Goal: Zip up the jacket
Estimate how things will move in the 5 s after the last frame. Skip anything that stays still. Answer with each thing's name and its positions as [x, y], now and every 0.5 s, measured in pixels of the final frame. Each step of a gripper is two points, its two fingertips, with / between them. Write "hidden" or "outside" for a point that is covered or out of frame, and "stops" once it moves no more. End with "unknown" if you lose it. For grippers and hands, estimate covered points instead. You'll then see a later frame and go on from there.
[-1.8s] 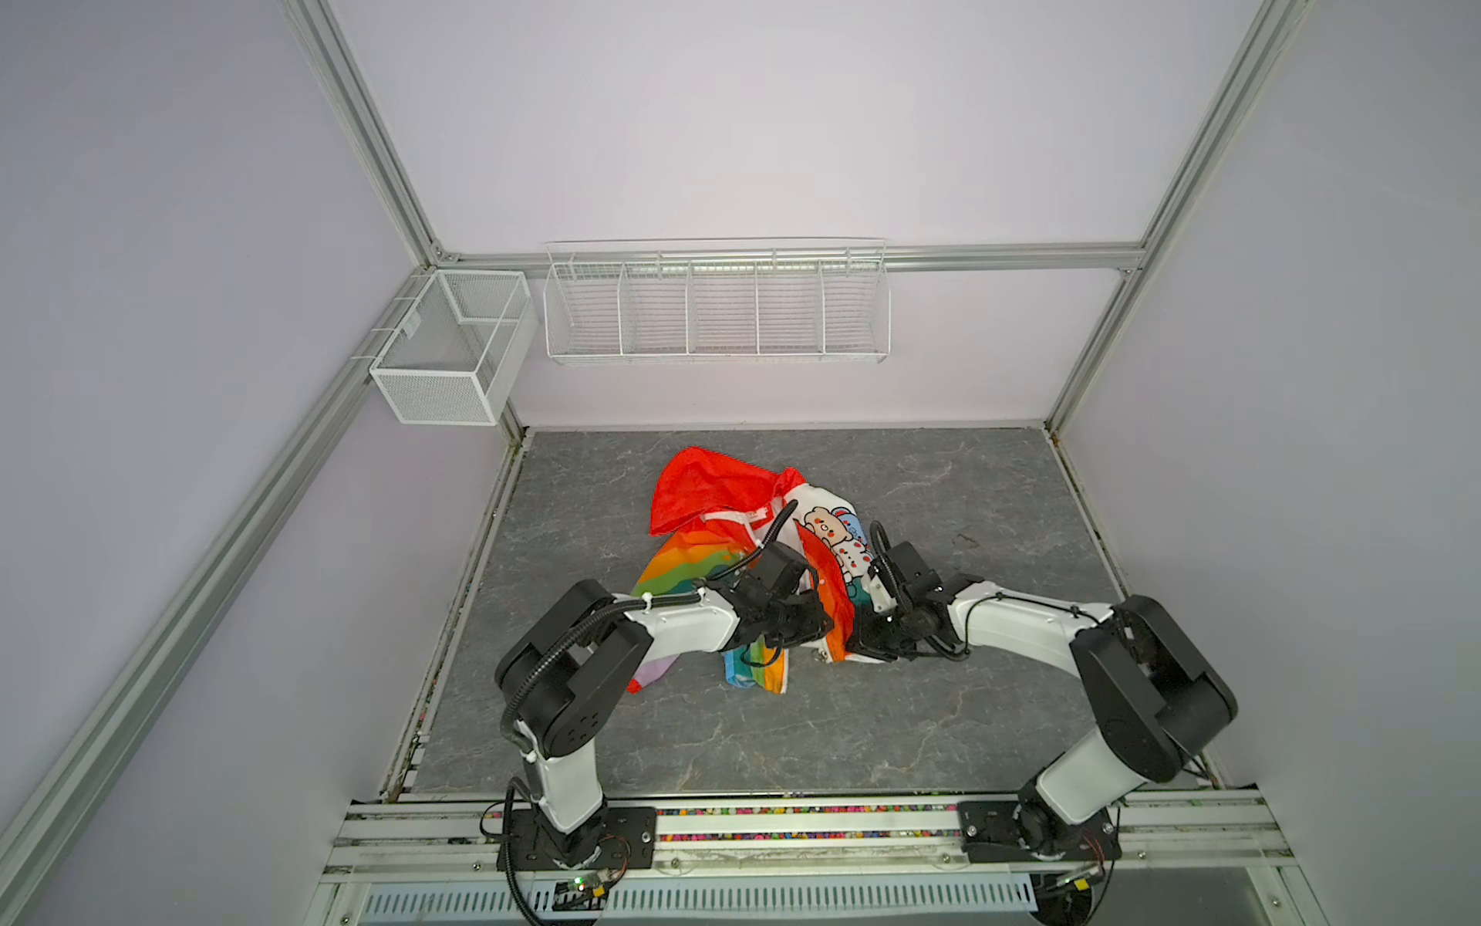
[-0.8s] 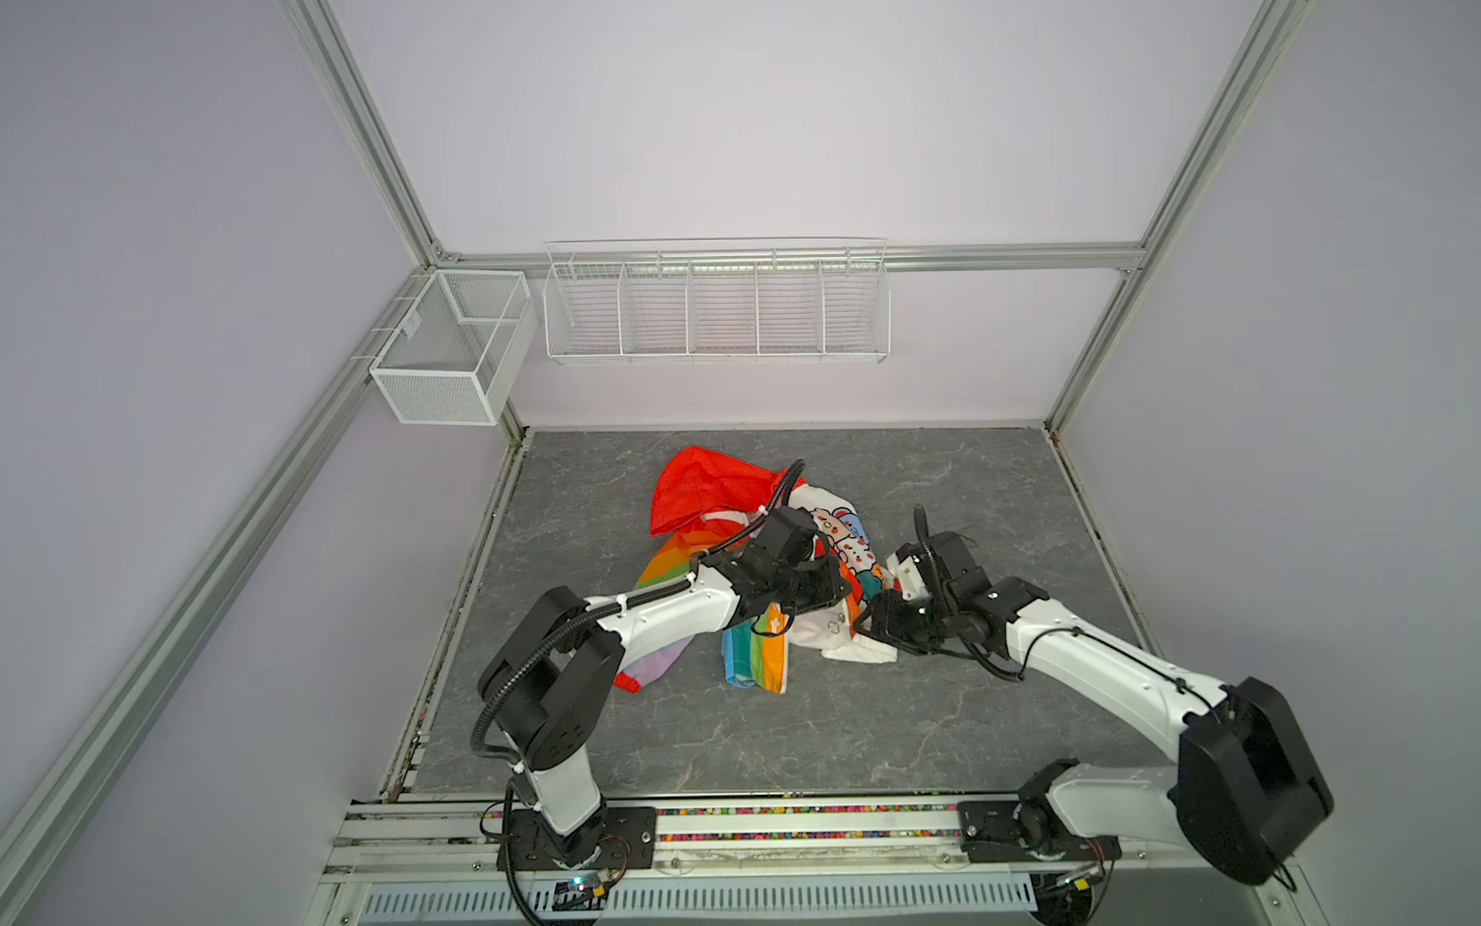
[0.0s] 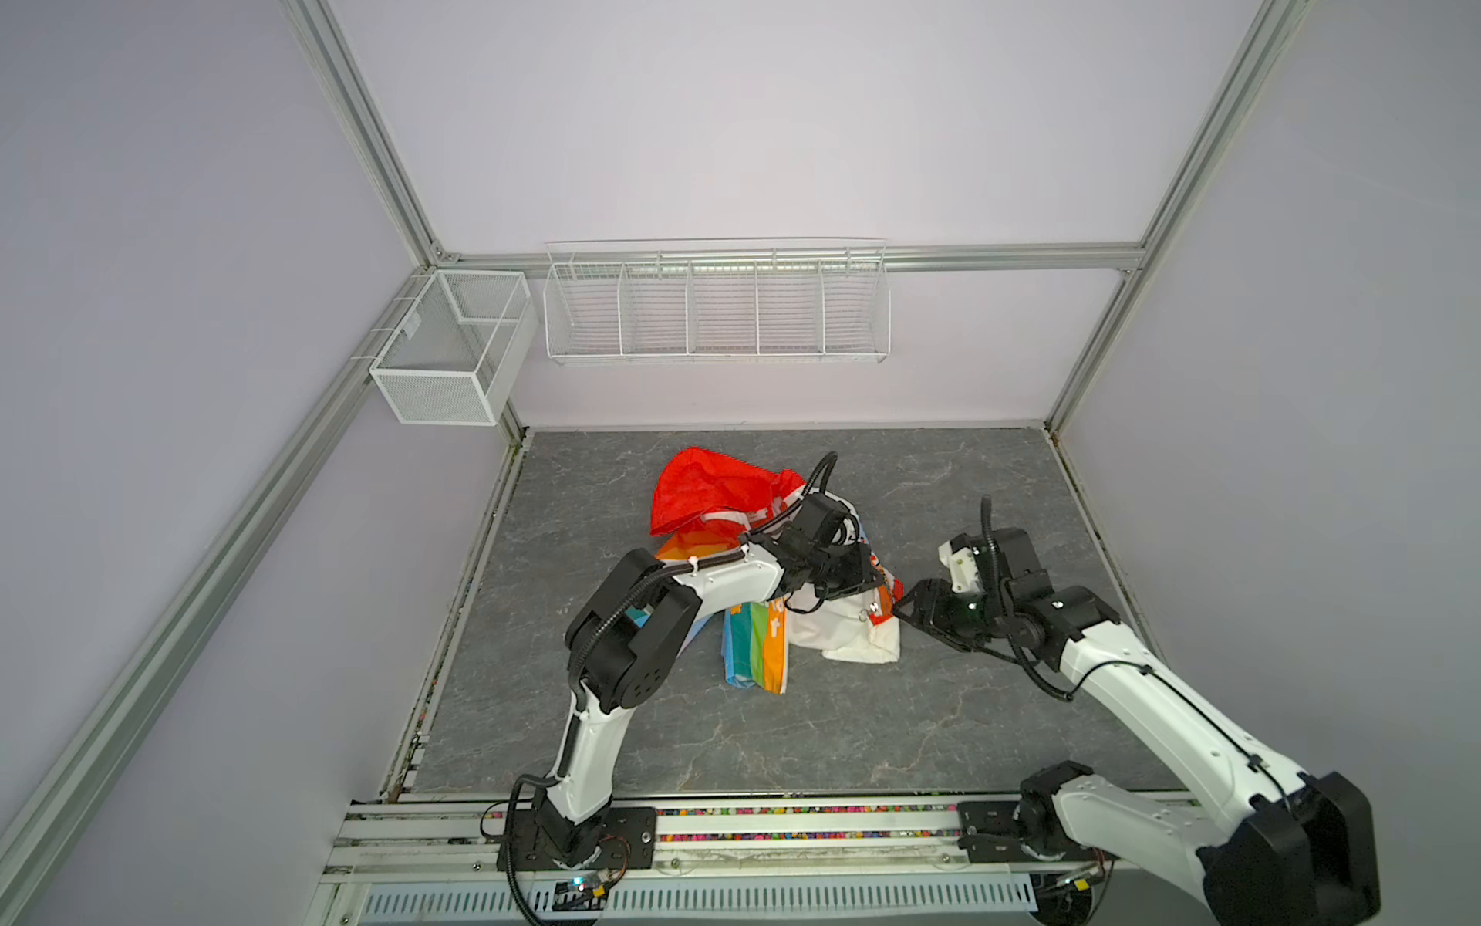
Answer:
robot's left gripper: [883, 583]/[885, 582] [910, 555]/[912, 555] [859, 582]/[860, 582] [827, 579]/[847, 574] [772, 592]/[796, 587] [756, 665]/[774, 660] [753, 676]/[756, 675] [755, 672]/[758, 671] [747, 670]/[750, 669] [711, 658]/[741, 643] [741, 658]/[761, 633]
robot's right gripper: [893, 610]/[919, 624] [909, 607]/[937, 624] [902, 611]/[928, 627] [896, 608]/[922, 622] [845, 625]/[872, 632] [790, 653]/[810, 657] [779, 664]/[796, 668] [774, 676]/[784, 678] [778, 675]/[780, 675] [761, 649]/[763, 649] [766, 618]/[767, 619]

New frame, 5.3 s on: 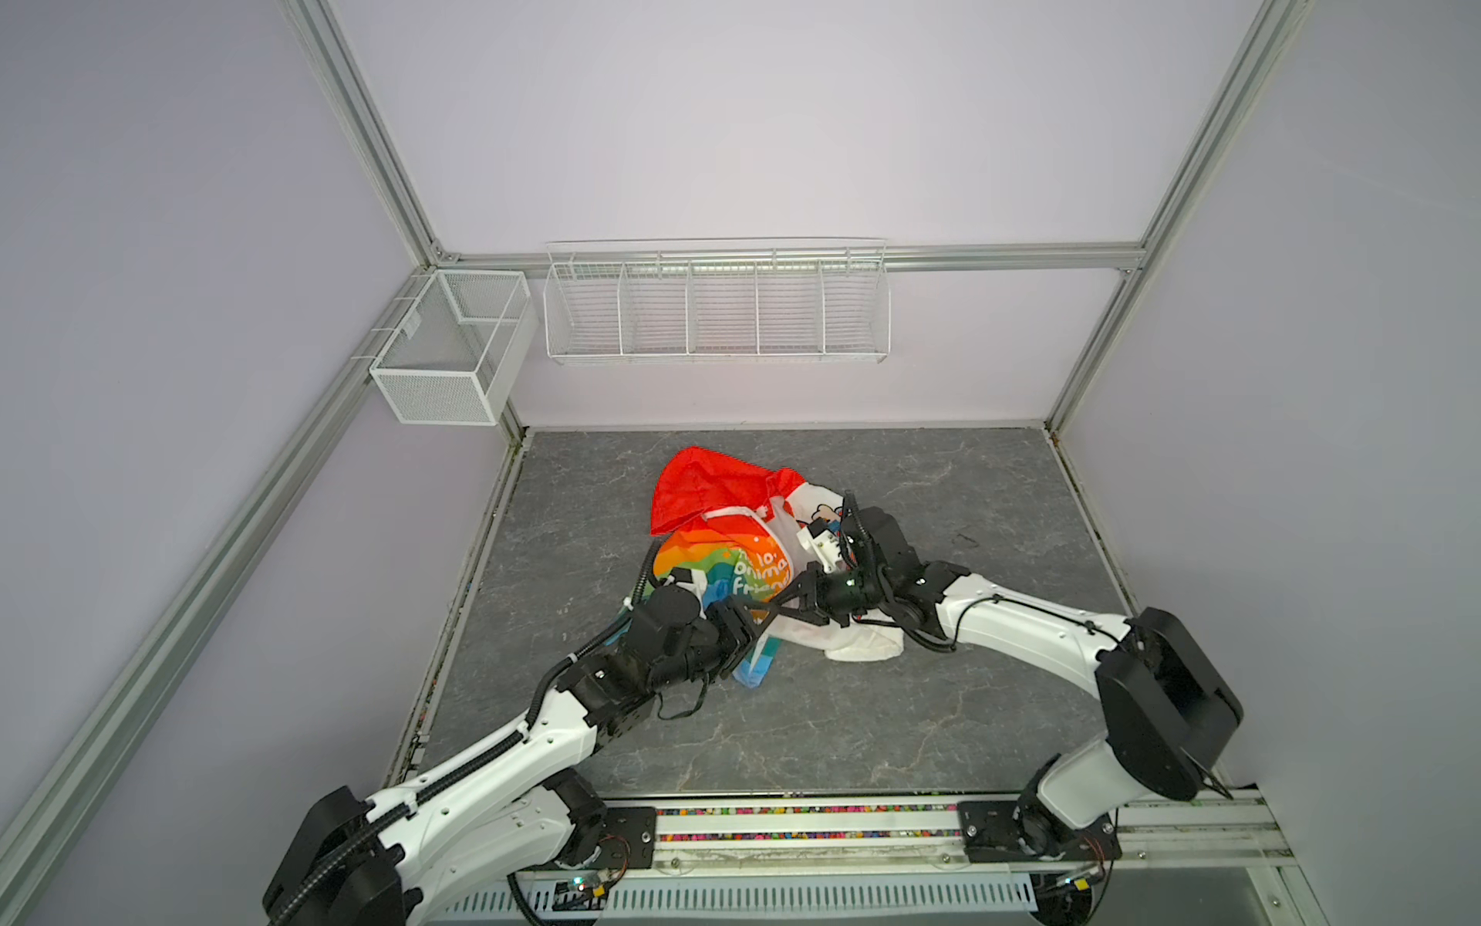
robot's left gripper: [755, 635]/[774, 609] [769, 633]/[789, 608] [769, 626]/[788, 602] [744, 608]/[763, 585] [752, 606]/[765, 594] [762, 606]/[763, 605] [761, 615]/[769, 607] [772, 623]/[781, 615] [776, 624]/[783, 618] stops

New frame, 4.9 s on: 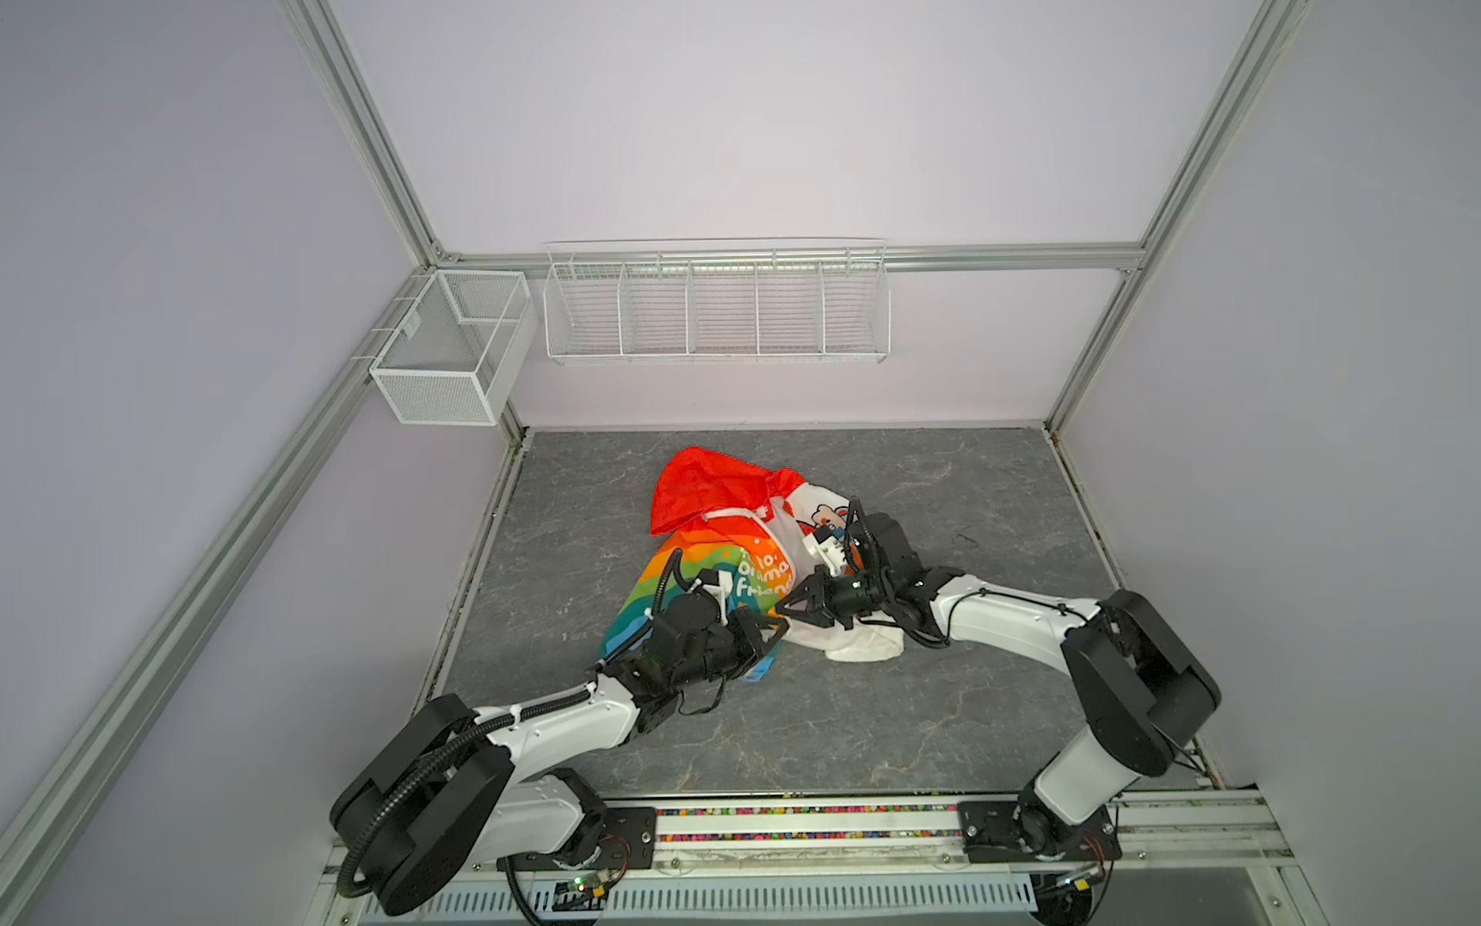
robot's right gripper: [776, 609]/[777, 610] [785, 606]/[793, 611] [833, 613]/[852, 623] [834, 614]/[855, 625] [828, 609]/[845, 618] [832, 601]/[840, 605] [827, 584]/[828, 585] [816, 603]/[818, 604] [851, 642]/[854, 643] stops

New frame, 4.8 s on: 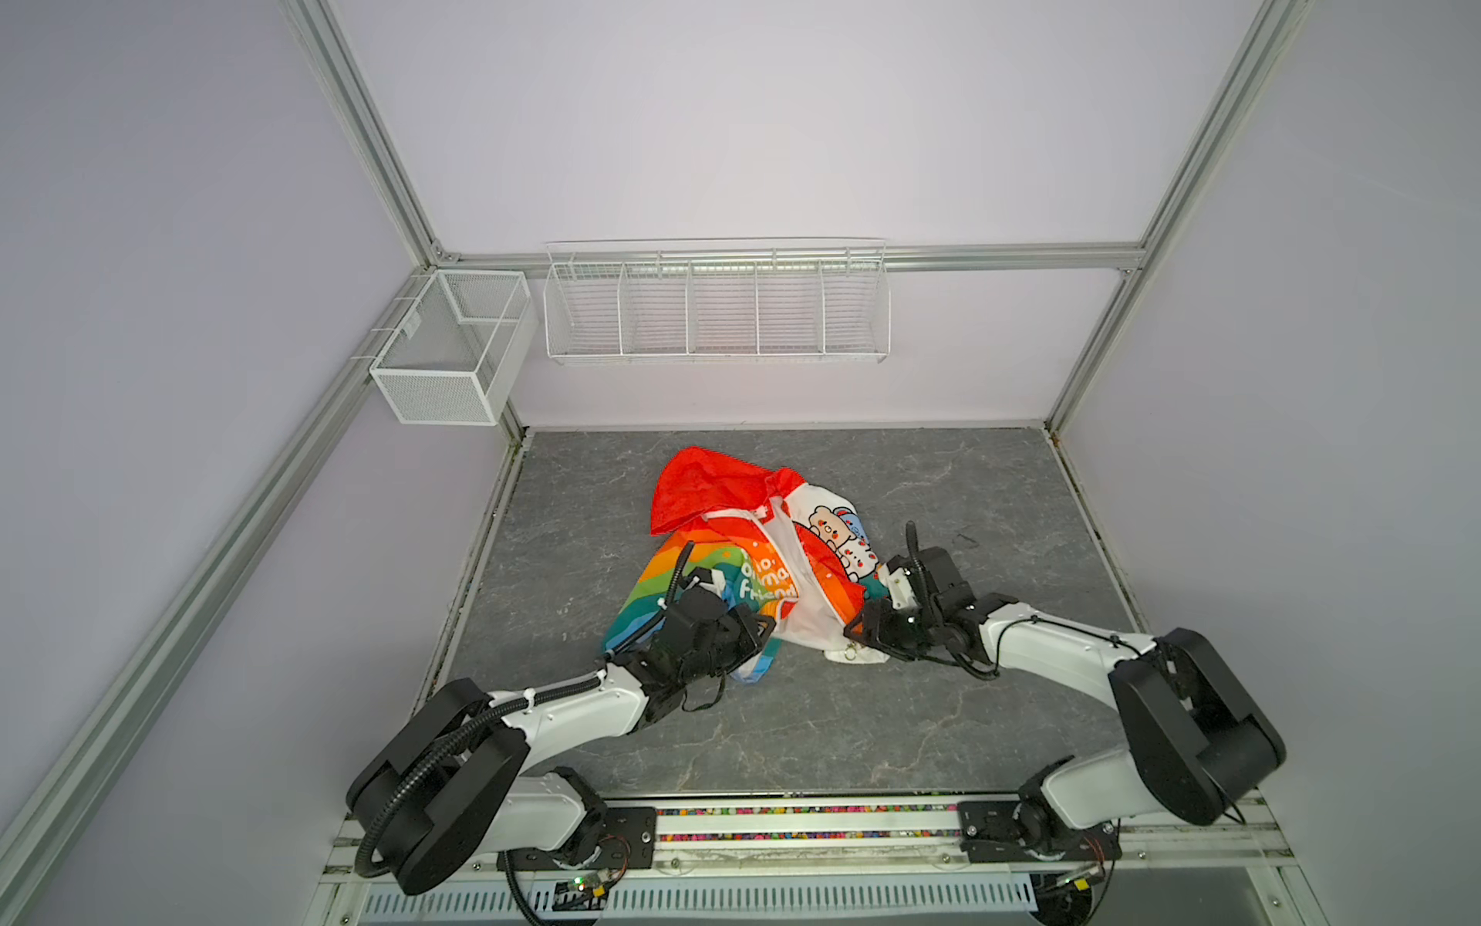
robot's left gripper: [771, 624]/[772, 623] [772, 624]/[773, 623] [767, 616]/[768, 615] [752, 589]/[754, 588] [759, 595]/[761, 594] stops
robot's right gripper: [845, 633]/[867, 641] [847, 636]/[857, 640] [840, 620]/[842, 621] [807, 577]/[808, 577] [802, 601]/[803, 601] [809, 619]/[814, 622] [816, 622]/[825, 627] [815, 625]/[821, 628] [809, 626]/[814, 628] stops

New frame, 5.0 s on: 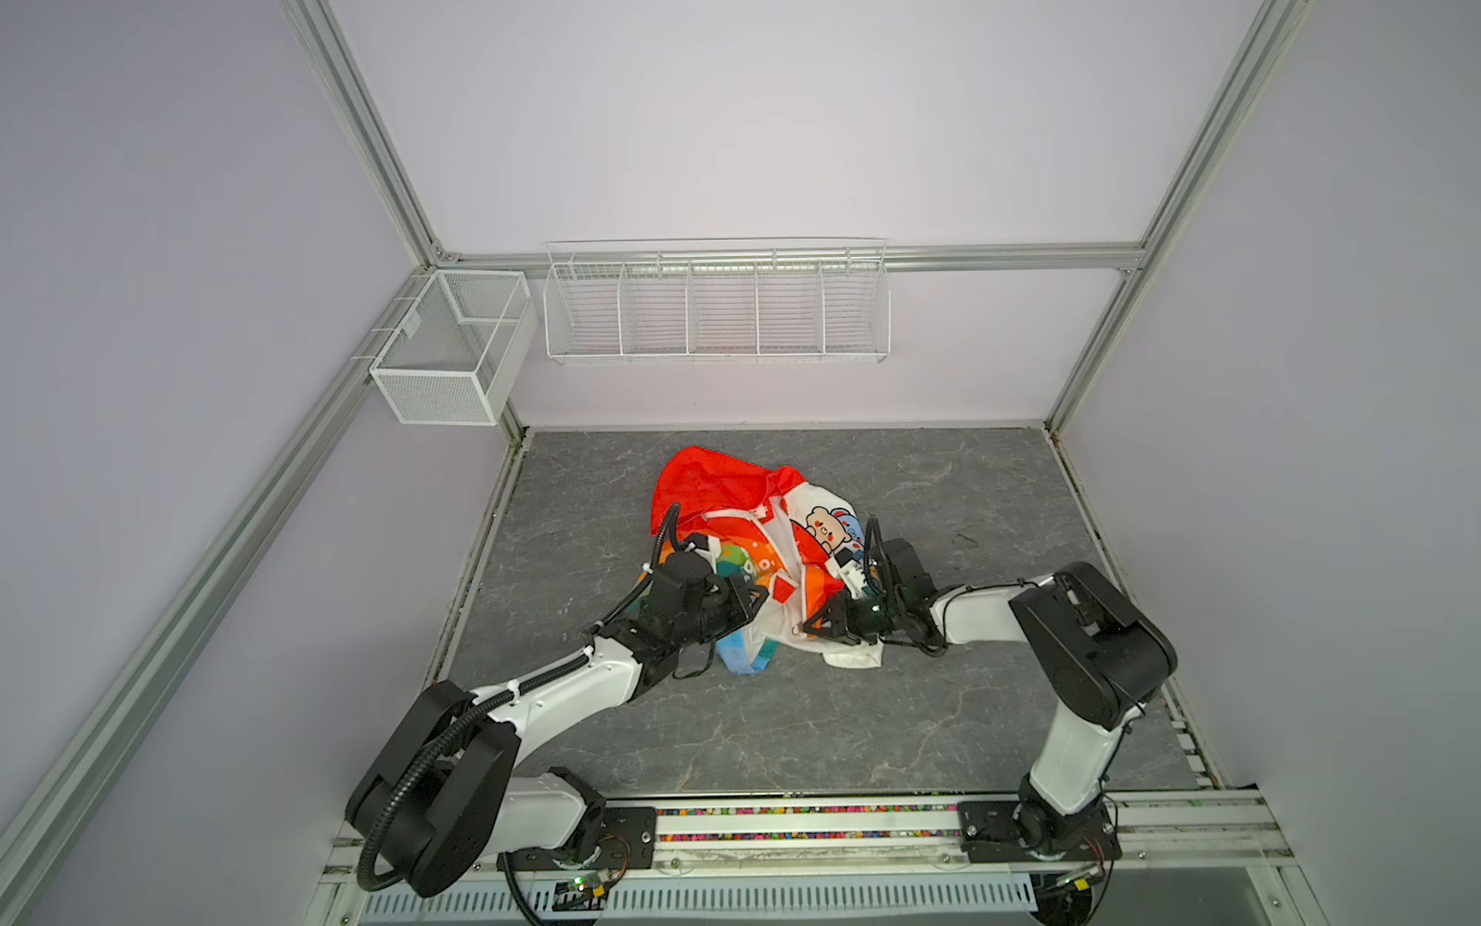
robot's left gripper: [764, 594]/[766, 593] [762, 591]/[763, 590] [751, 527]/[753, 526] [734, 516]/[736, 516] [747, 502]/[748, 502] [760, 485]/[761, 485] [766, 470]/[767, 470] stops
robot's right gripper: [803, 629]/[807, 631] [802, 625]/[803, 625] [806, 542]/[808, 542] [833, 525]/[834, 525] [815, 502]/[817, 501] [801, 495]/[801, 494] [795, 486]/[795, 485] stops

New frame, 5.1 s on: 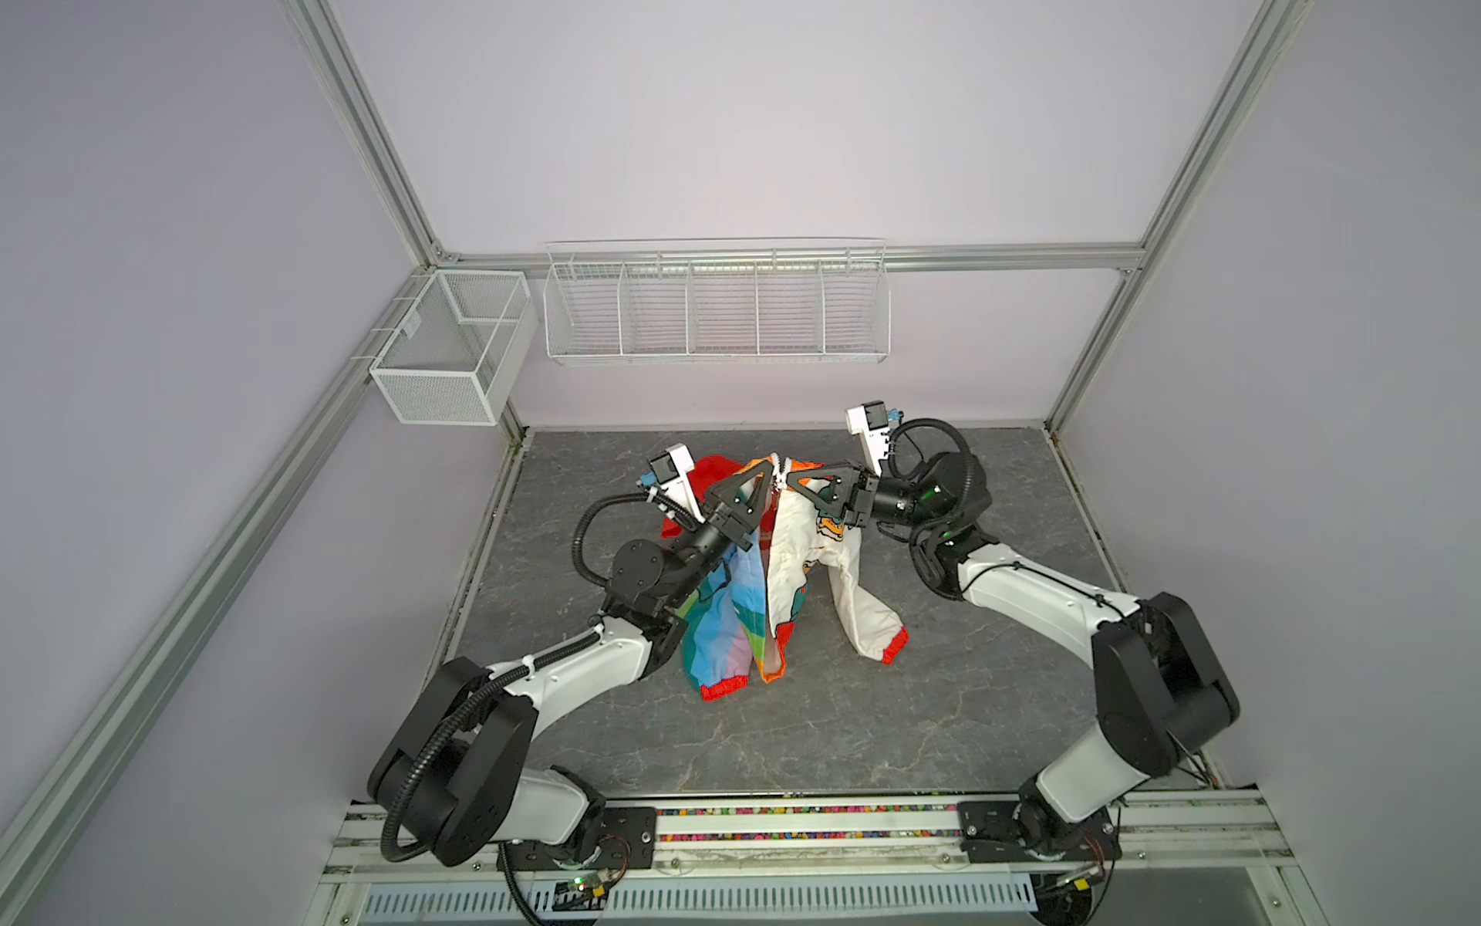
robot's left gripper: [770, 466]/[770, 466] [769, 472]/[770, 473] [769, 476]/[770, 477] [769, 483]/[770, 483] [770, 494]/[771, 495] [770, 517]/[772, 517] [770, 534]/[772, 534] [768, 540]/[769, 540] stops
robot's right gripper: [787, 477]/[787, 477] [787, 476]/[787, 475] [785, 472]/[785, 472] [785, 476]/[785, 475] [784, 488]/[784, 488] [784, 508]/[784, 508] [781, 523]/[782, 526] [800, 538]/[808, 547] [790, 575]/[804, 583] [776, 556]/[788, 567] [768, 550]/[777, 560]

